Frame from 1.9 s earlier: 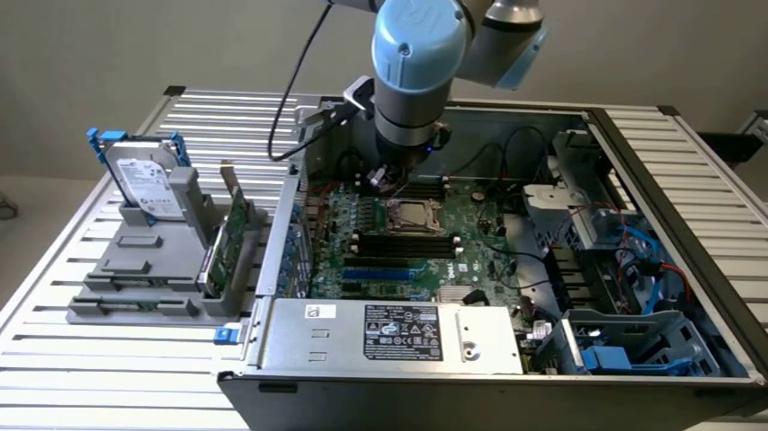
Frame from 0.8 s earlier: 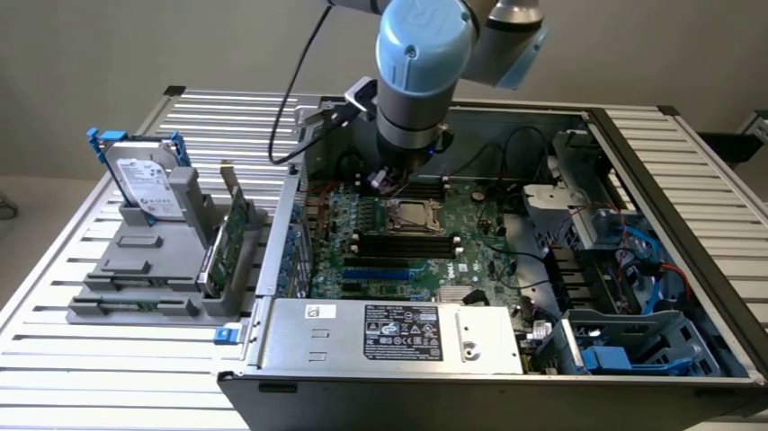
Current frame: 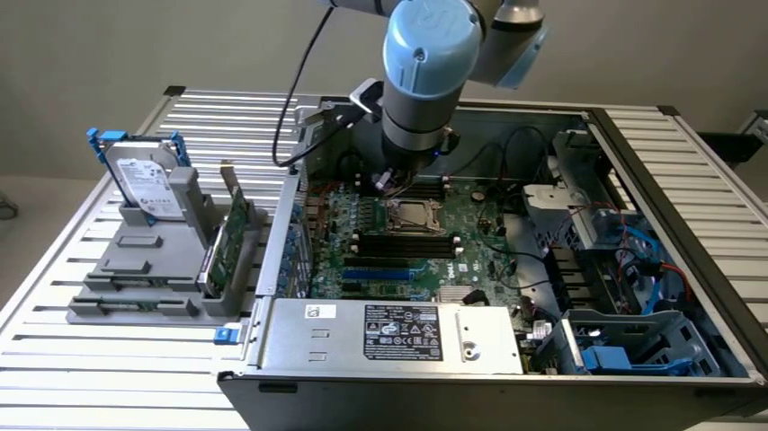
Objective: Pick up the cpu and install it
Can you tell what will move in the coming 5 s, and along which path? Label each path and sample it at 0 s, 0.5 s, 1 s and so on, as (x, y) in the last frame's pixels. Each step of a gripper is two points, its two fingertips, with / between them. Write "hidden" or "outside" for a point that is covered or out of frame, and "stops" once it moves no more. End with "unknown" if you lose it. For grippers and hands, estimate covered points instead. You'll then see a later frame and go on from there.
gripper: (404, 182)/(403, 182) (404, 183)/(404, 183) (404, 183)/(404, 183) (408, 183)/(408, 184) (409, 182)/(409, 182) (410, 182)/(410, 182) (412, 182)/(412, 182) (414, 183)/(414, 183) stops

